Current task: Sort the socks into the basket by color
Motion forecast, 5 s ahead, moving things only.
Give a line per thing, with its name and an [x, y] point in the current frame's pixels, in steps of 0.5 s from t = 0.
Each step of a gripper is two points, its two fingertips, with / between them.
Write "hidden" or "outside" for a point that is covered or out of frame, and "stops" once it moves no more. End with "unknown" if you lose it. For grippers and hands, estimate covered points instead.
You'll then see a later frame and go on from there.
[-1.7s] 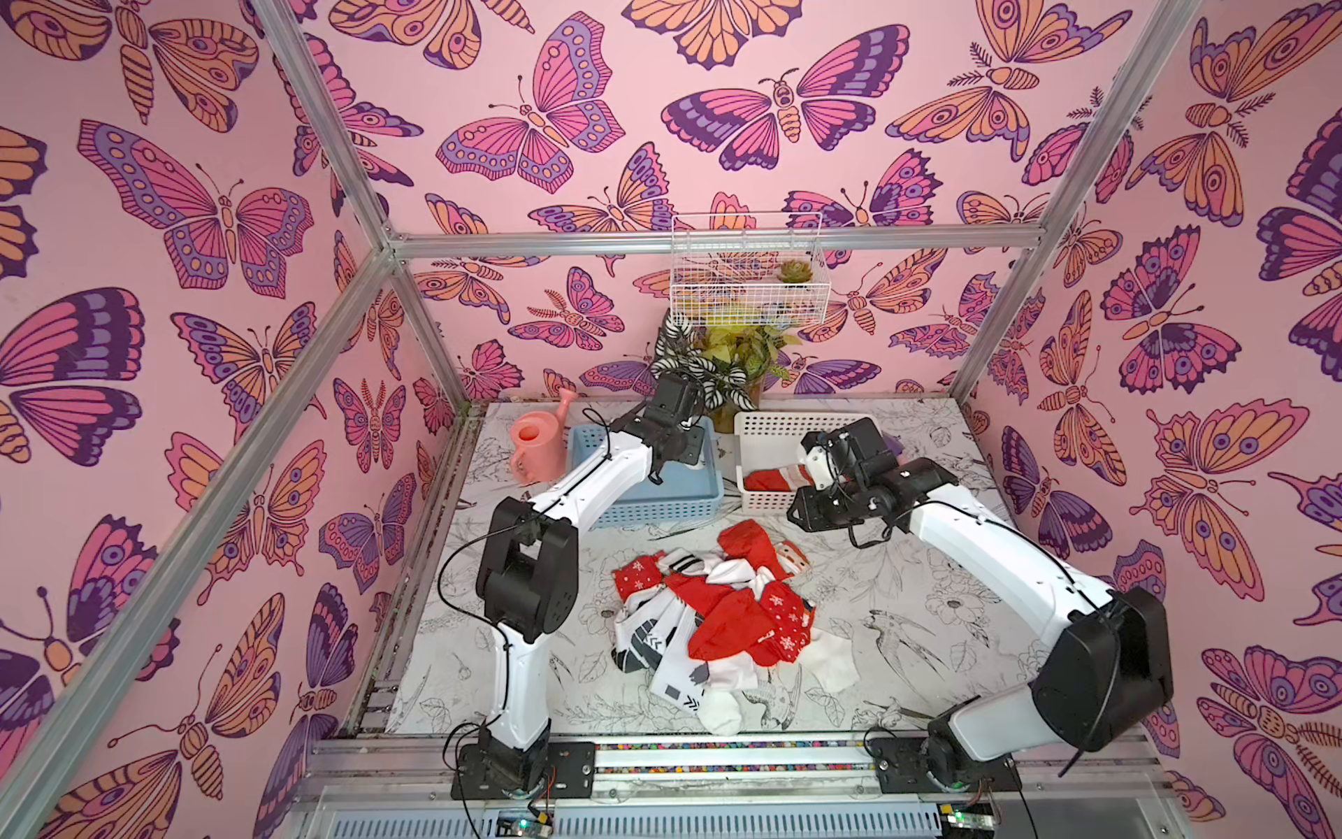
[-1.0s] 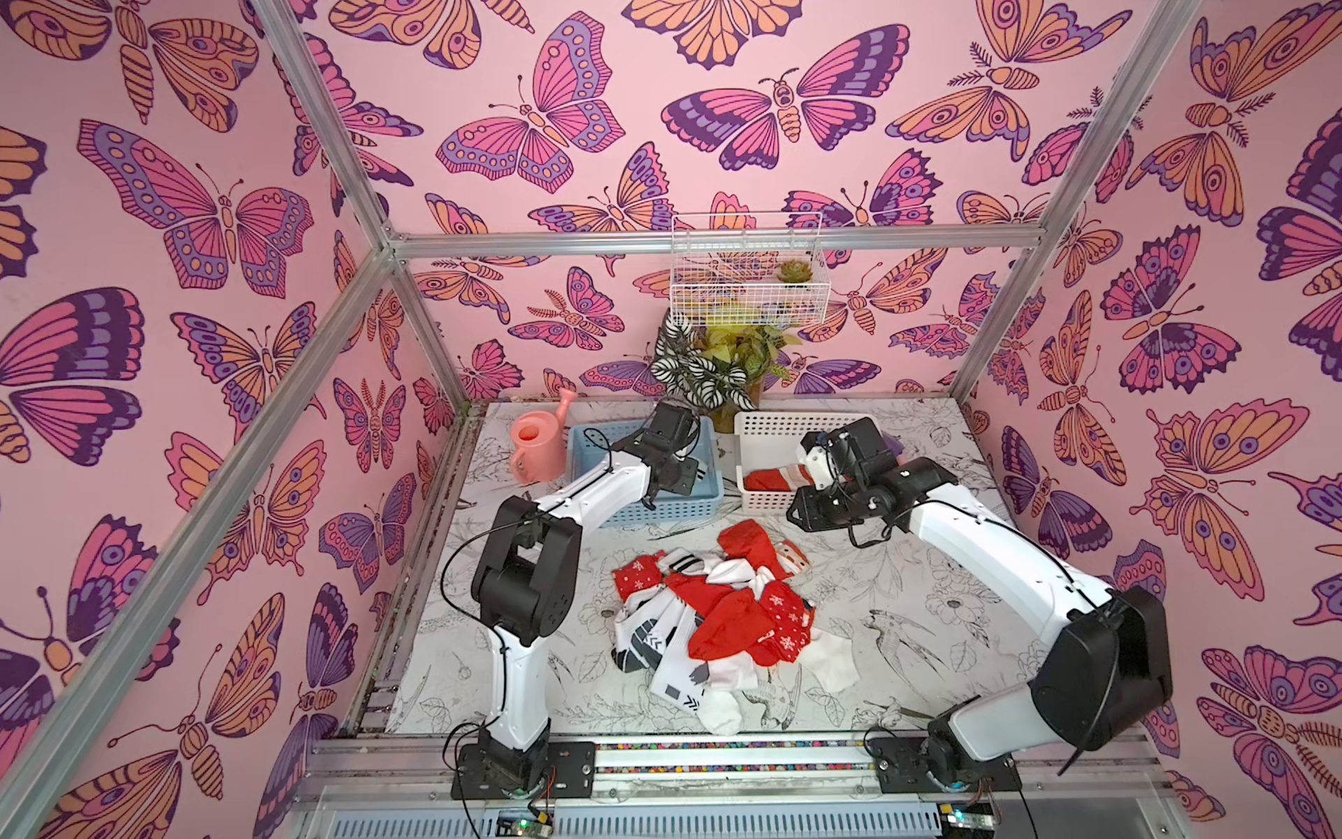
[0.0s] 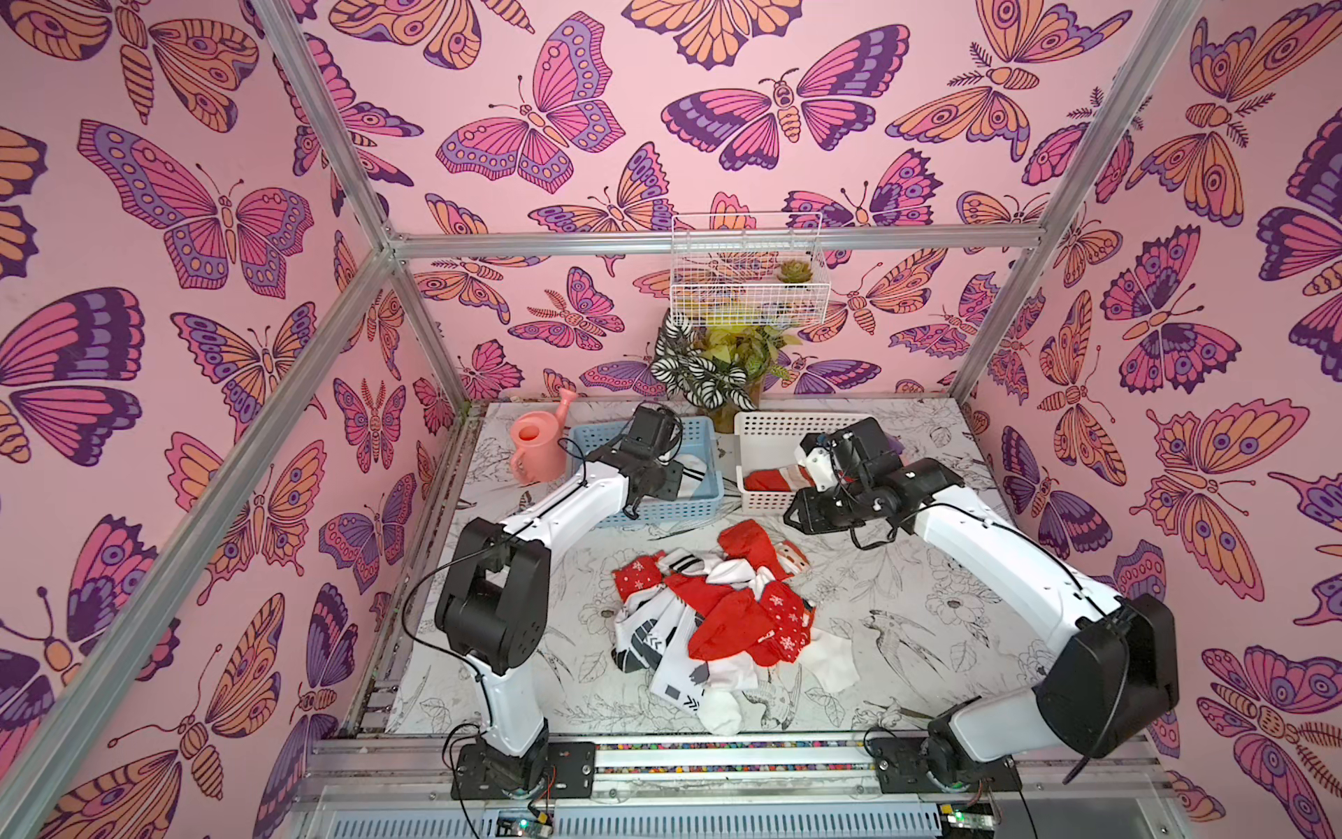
plain red sock: [728, 625] [728, 625] [728, 625] [728, 625] [728, 625] [728, 625] [727, 624] [725, 623] [727, 614] [731, 592] [752, 545]
left gripper: [658, 491]/[677, 493] [651, 509]/[669, 511] [642, 519]/[660, 521] [624, 521]/[643, 524] stops
right gripper: [786, 520]/[793, 505] [776, 553]/[782, 537] [768, 587]/[774, 570] [774, 610]/[780, 594] [747, 625]/[754, 608] [728, 626]/[737, 611] [722, 623]/[731, 613] [723, 619]/[728, 615] [725, 608]/[729, 604] [732, 584]/[736, 580] [755, 547]/[759, 543]

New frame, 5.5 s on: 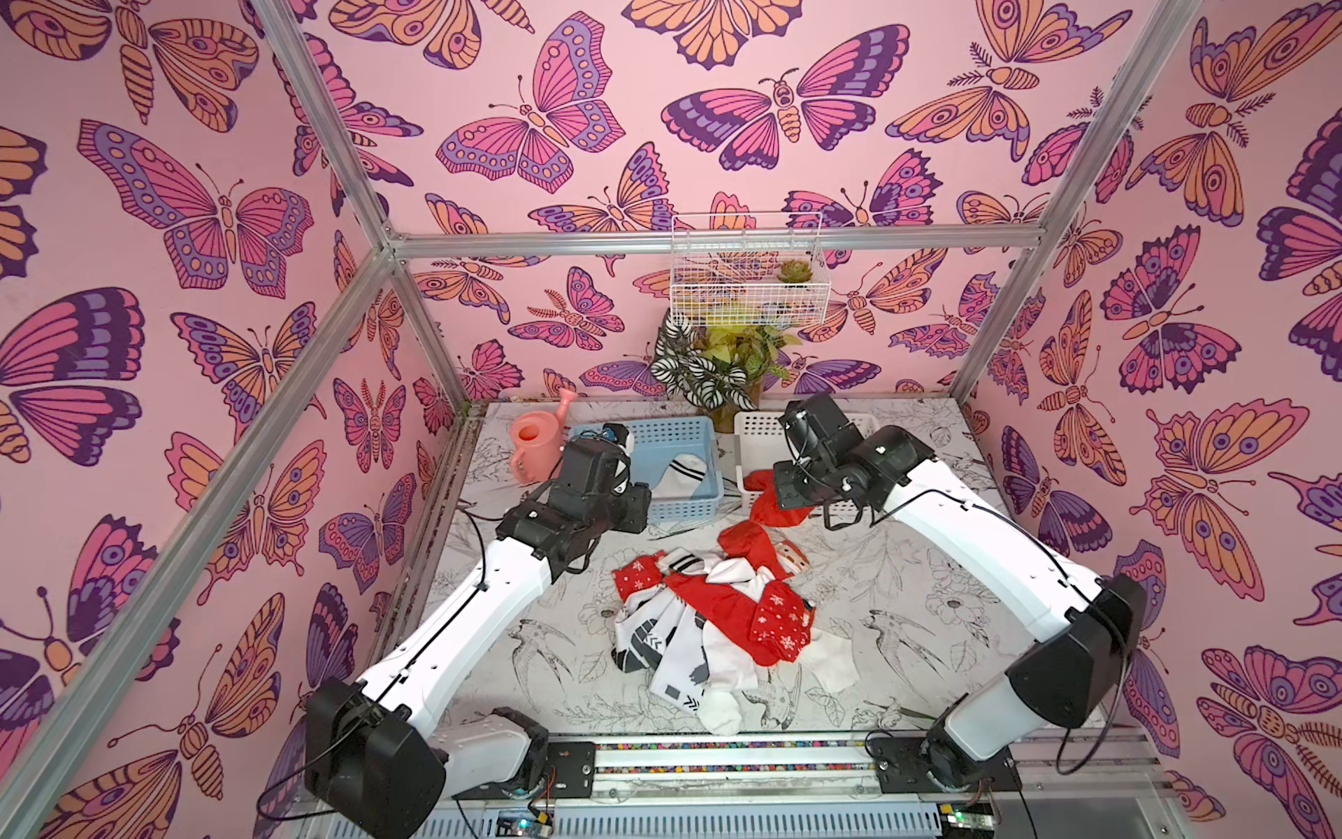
plain red sock: [778, 503] [797, 474] [807, 457] [818, 455] [816, 459] [830, 466] [834, 467] [836, 459] stops
left gripper: [625, 522]/[644, 524] [625, 523]/[644, 525] [627, 524]/[646, 526] [627, 524]/[646, 526] [629, 526]/[648, 529] [631, 526]/[650, 529] [633, 528]/[652, 530] [636, 530]/[655, 532] [642, 534]/[661, 537] [655, 543]/[674, 547] [681, 564]/[700, 571]
right gripper: [782, 499]/[786, 495] [800, 464]/[804, 460] [807, 445]/[812, 440] [816, 443]/[820, 438] [814, 447]/[818, 443] [830, 451]/[835, 447] [829, 453]/[842, 450] [838, 445]/[851, 441] [824, 470]/[832, 458] [818, 502]/[824, 487] [816, 516]/[822, 501]

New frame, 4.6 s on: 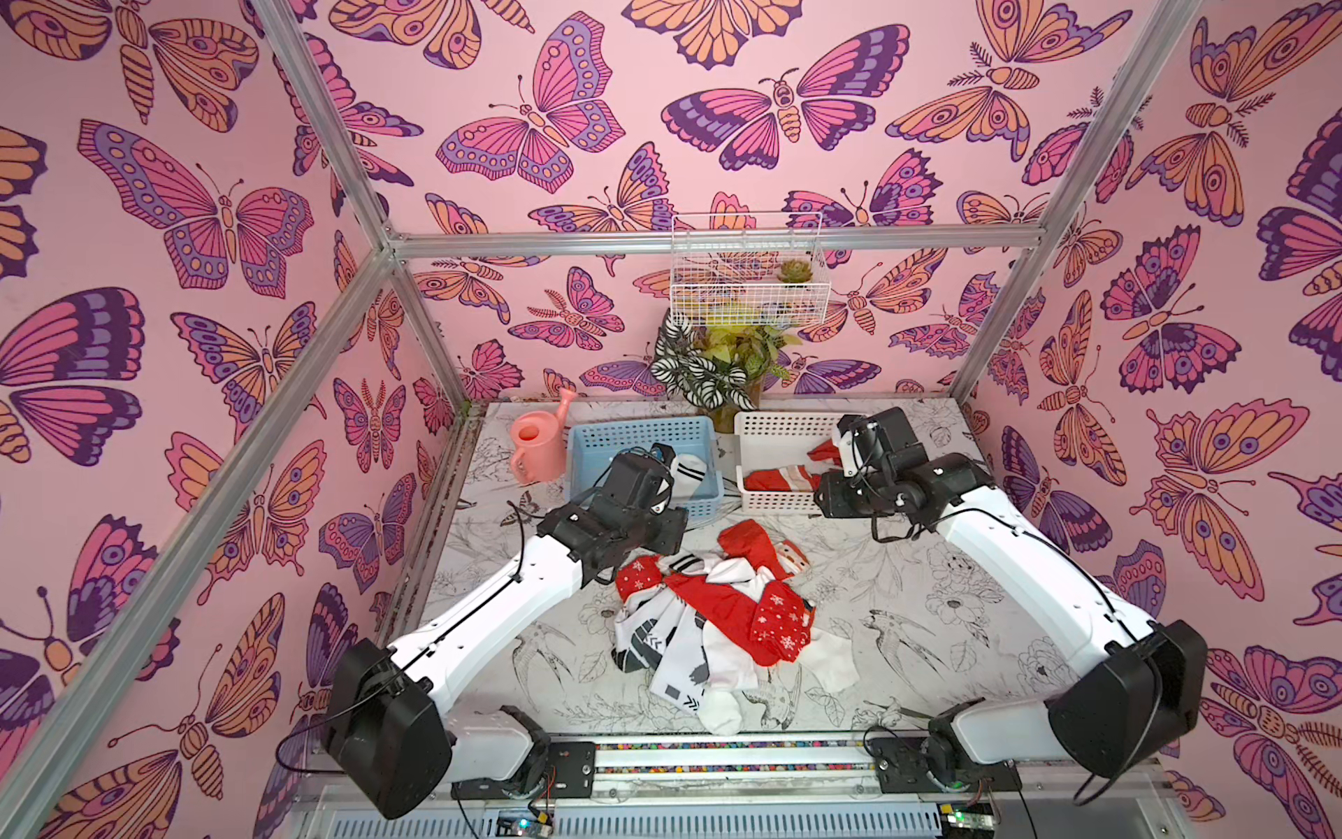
white sock with black stripes: [709, 568] [709, 568] hidden hidden hidden hidden hidden hidden [711, 556] [702, 527] [677, 504]
left gripper: [658, 545]/[677, 550] [688, 568]/[707, 574] [714, 583]/[733, 589] [720, 580]/[739, 586] [722, 576]/[740, 582] [726, 575]/[737, 578] [728, 574]/[734, 576] [729, 568]/[736, 570] [728, 554]/[734, 556] [703, 520]/[709, 522] [671, 491]/[677, 493]

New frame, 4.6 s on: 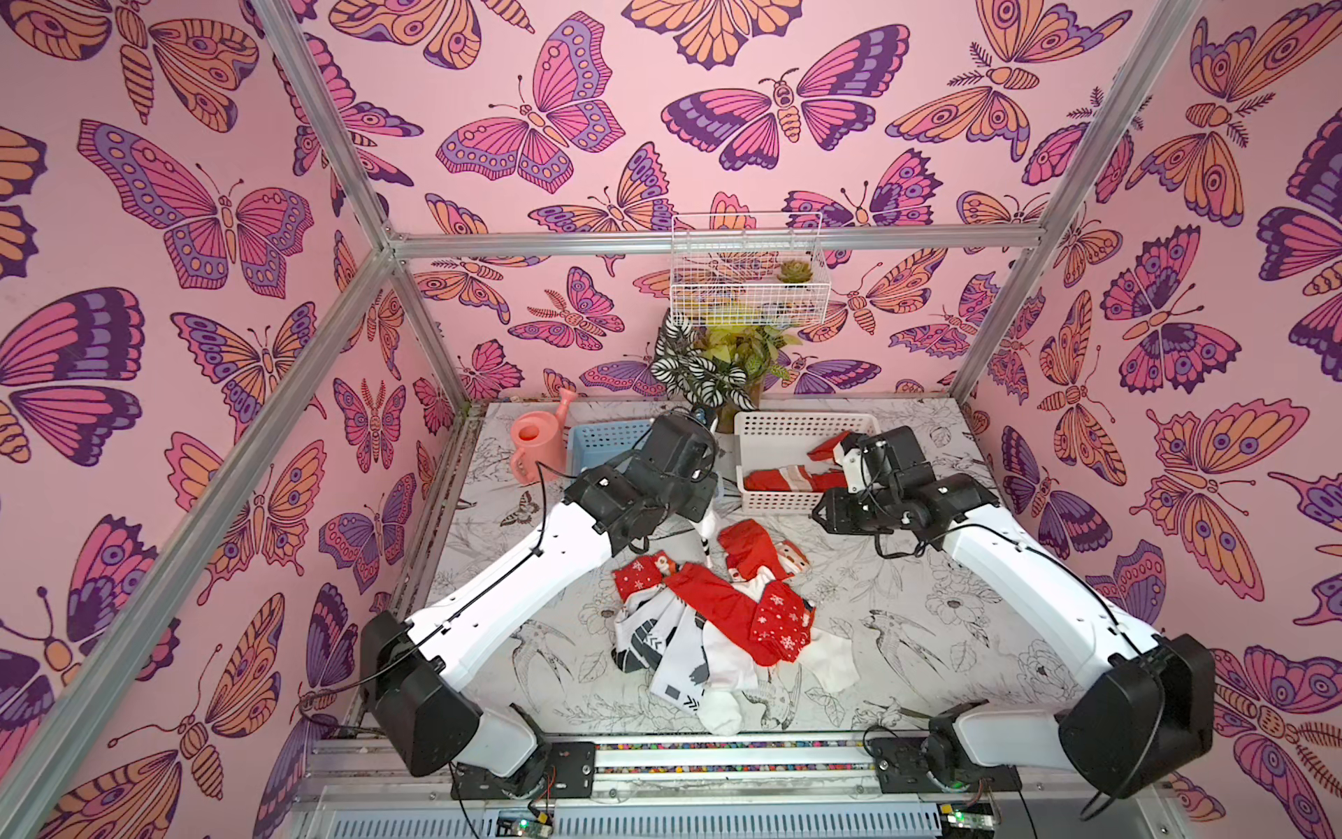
white sock with black stripes: [700, 520] [671, 500] [642, 480] [614, 465] [602, 472] [621, 475] stops
left gripper: [696, 512]/[702, 514] [665, 486]/[671, 488] [633, 461]/[640, 461] [604, 443]/[611, 443] [593, 453]/[599, 453] [607, 455]/[613, 455] [610, 466]/[617, 466] [613, 476]/[621, 476] stops
right gripper: [816, 524]/[822, 510] [816, 524]/[822, 509] [816, 523]/[822, 508] [815, 522]/[821, 508] [811, 522]/[817, 508] [809, 522]/[816, 508] [808, 522]/[815, 508] [808, 522]/[814, 508] [806, 522]/[813, 508] [805, 525]/[812, 510] [802, 558]/[807, 542]

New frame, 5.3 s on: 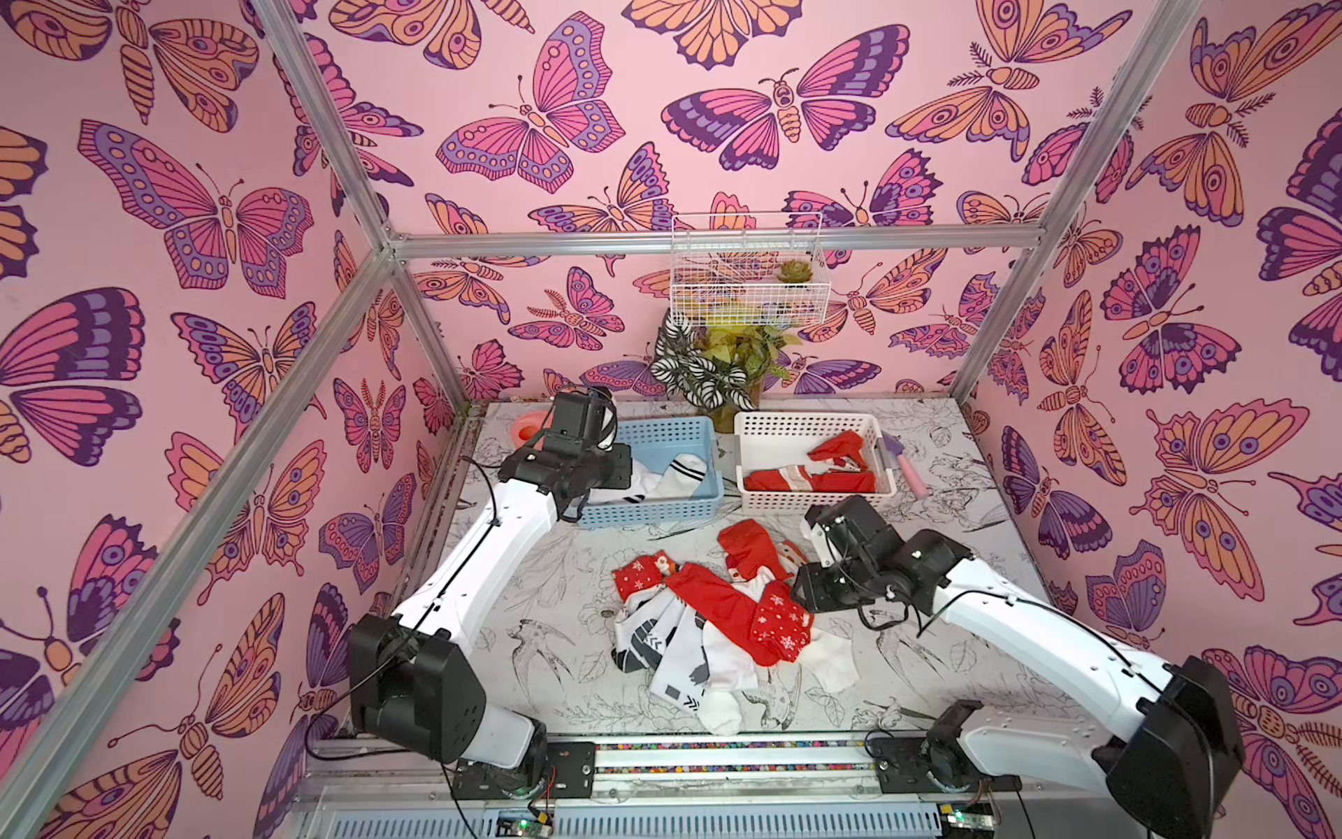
red sock with white snowflakes: [782, 623] [782, 623] [782, 623] [782, 623] [782, 623] [782, 623] [783, 622] [786, 618] [795, 593] [811, 551] [829, 505]
right gripper: [797, 602]/[801, 585] [787, 623]/[795, 608] [778, 644]/[789, 631] [770, 648]/[784, 638] [767, 650]/[781, 640] [766, 650]/[777, 643] [769, 648]/[775, 644] [775, 636]/[781, 632] [791, 613]/[796, 607] [810, 568]/[814, 561] [830, 517]/[834, 510]

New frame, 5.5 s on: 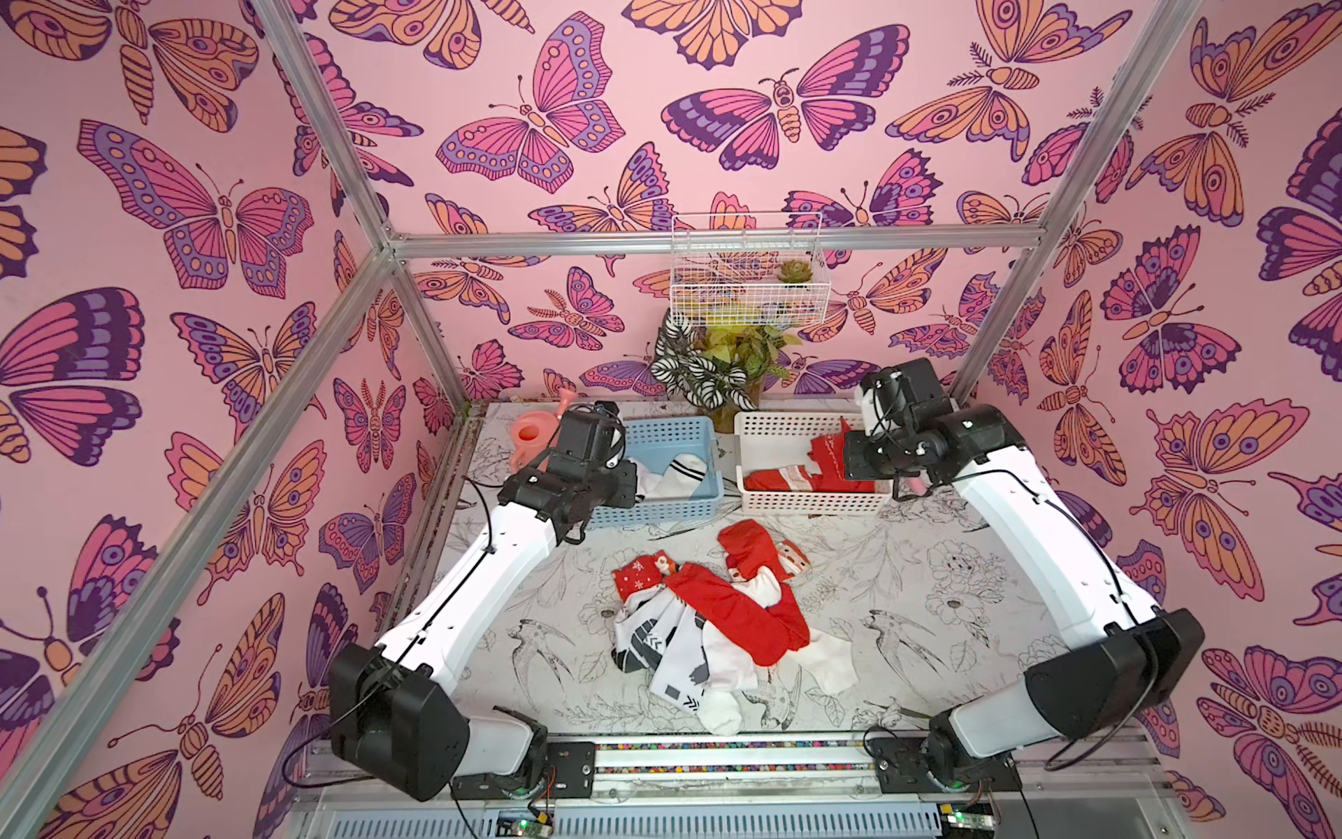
red sock with white snowflakes: [847, 459] [848, 454] [849, 449] [845, 447] [830, 459] [812, 468] [787, 472] stops
left gripper: [614, 499]/[633, 501] [614, 500]/[633, 502] [614, 501]/[633, 503] [614, 501]/[633, 503] [614, 501]/[633, 503] [614, 501]/[633, 503] [614, 501]/[633, 503] [614, 501]/[633, 503] [618, 503]/[637, 505] [627, 508]/[646, 510] [650, 526]/[669, 529]
right gripper: [849, 466]/[853, 459] [849, 458]/[853, 451] [849, 450]/[853, 444] [845, 447]/[849, 440] [812, 457]/[816, 451] [791, 466]/[795, 459] [772, 468]/[778, 461] [767, 468]/[777, 457] [786, 483]/[794, 468] [818, 516]/[824, 501] [820, 526]/[826, 512]

